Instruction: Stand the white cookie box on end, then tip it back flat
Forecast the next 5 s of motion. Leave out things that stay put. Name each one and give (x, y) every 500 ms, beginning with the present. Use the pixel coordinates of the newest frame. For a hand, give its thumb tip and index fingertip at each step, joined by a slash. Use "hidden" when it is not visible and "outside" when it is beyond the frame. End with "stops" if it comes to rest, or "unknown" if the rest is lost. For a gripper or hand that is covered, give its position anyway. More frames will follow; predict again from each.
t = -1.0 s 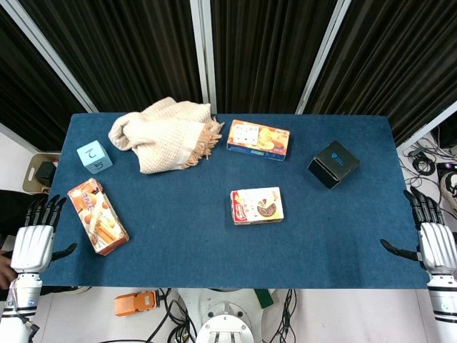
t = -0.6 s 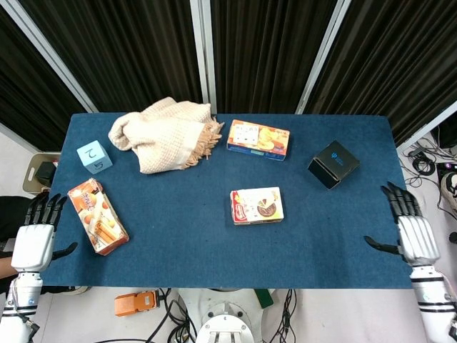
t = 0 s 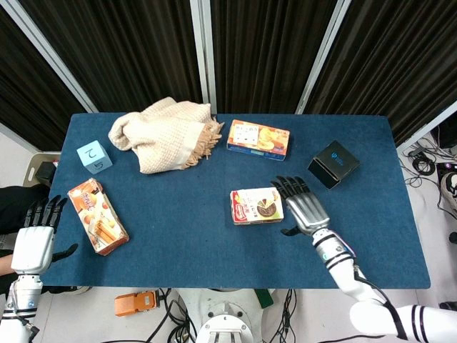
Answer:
white cookie box: (256, 206) (256, 206) (256, 206) (257, 198) (258, 194) (259, 197) (266, 199) stops
right robot hand: (281, 231)/(271, 182) (247, 230)/(231, 186) (245, 225)/(233, 186) (244, 213)/(246, 174) (249, 206)/(257, 168) (253, 208)/(261, 171) (265, 215)/(268, 172) (283, 225)/(287, 170) (276, 224)/(279, 169) (263, 217)/(264, 170) (257, 209)/(255, 175)
human hand: outside (32, 207)/(47, 200) (44, 200)/(49, 195) stops

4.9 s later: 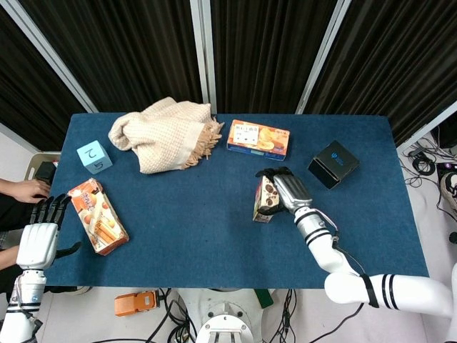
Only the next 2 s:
white cookie box: (266, 199) (258, 195) (248, 194) (248, 199) (254, 201)
right robot hand: (258, 210)/(256, 175) (253, 205)/(255, 175) (252, 204)/(253, 173) (258, 214)/(261, 175) (281, 221)/(285, 177)

